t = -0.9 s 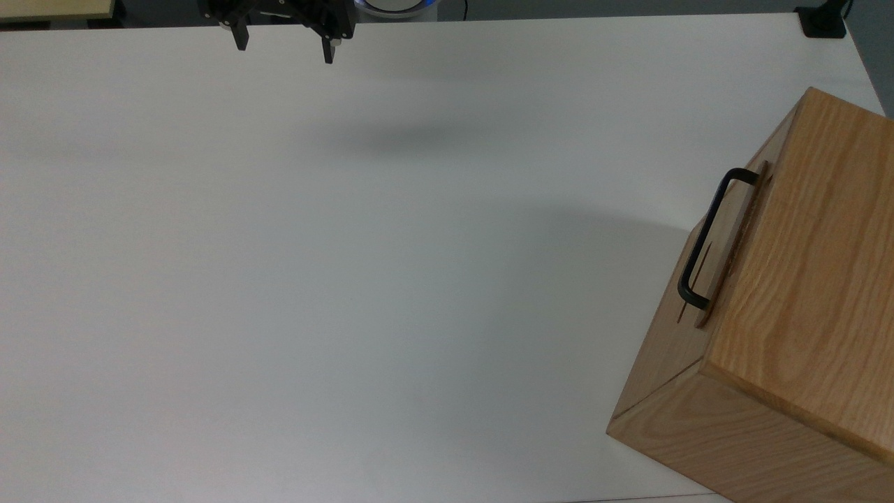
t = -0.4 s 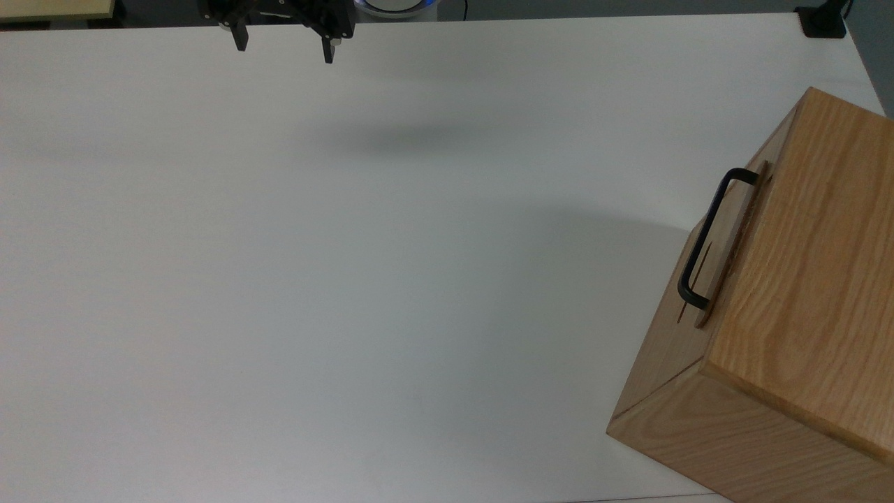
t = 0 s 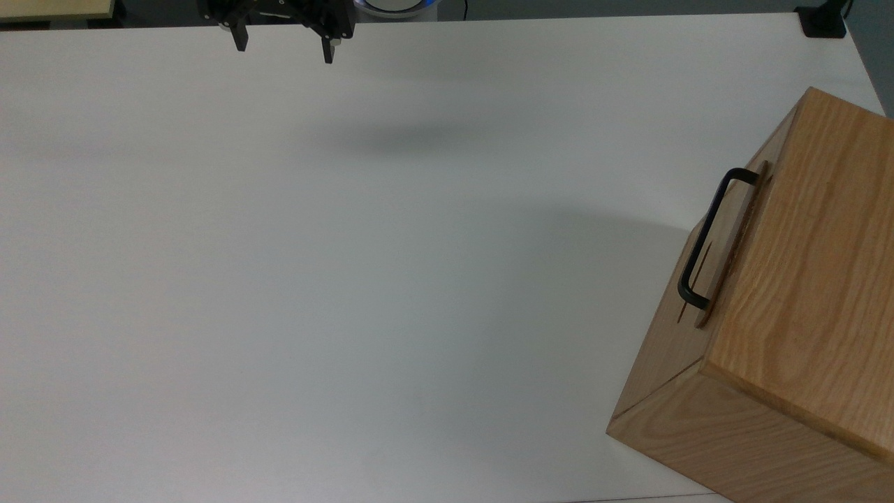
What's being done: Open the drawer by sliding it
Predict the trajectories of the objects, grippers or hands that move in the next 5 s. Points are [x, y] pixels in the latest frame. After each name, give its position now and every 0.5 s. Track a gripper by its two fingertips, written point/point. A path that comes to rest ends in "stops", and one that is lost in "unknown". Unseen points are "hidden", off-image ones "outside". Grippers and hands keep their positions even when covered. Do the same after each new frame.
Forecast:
wooden drawer with black handle: [835, 289] [835, 289] [835, 289] [835, 289] [835, 289] [835, 289] [835, 289] [835, 289] [835, 289] [831, 289] [801, 284]
gripper: [249, 52]/[328, 63] [259, 56]/[336, 65] [325, 80]/[400, 84] [432, 115]/[504, 120] [526, 169]/[601, 169] [615, 203]/[685, 202] [662, 220]/[718, 220] [673, 232]/[720, 233] [707, 234]/[720, 234] [706, 234]/[719, 235] [672, 230]/[685, 230]

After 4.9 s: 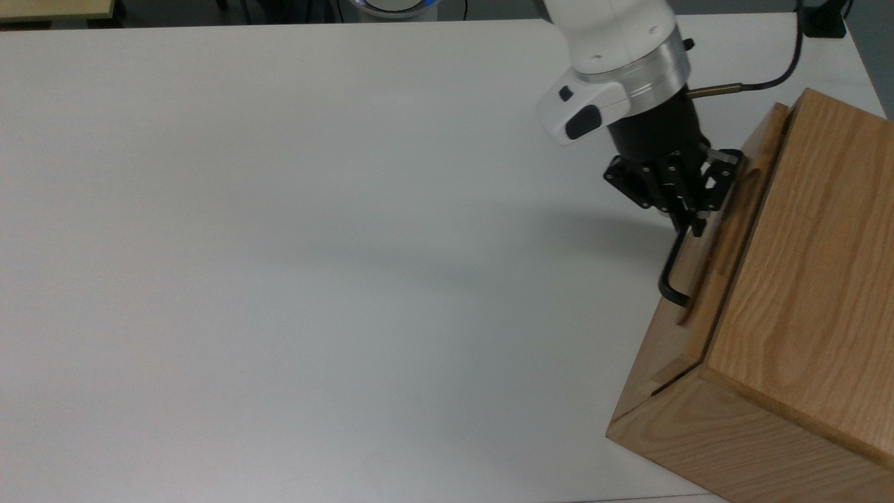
wooden drawer with black handle: [819, 288] [736, 269] [661, 249] [622, 227] stops
wooden cabinet: [800, 324] [796, 337] stops
gripper: [689, 232]/[702, 232] [590, 222]/[602, 223] [521, 189]/[532, 190] [479, 158]/[489, 159] [450, 126]/[485, 124] [361, 78]/[431, 70] [254, 46]/[333, 54] [230, 41]/[309, 50] stops

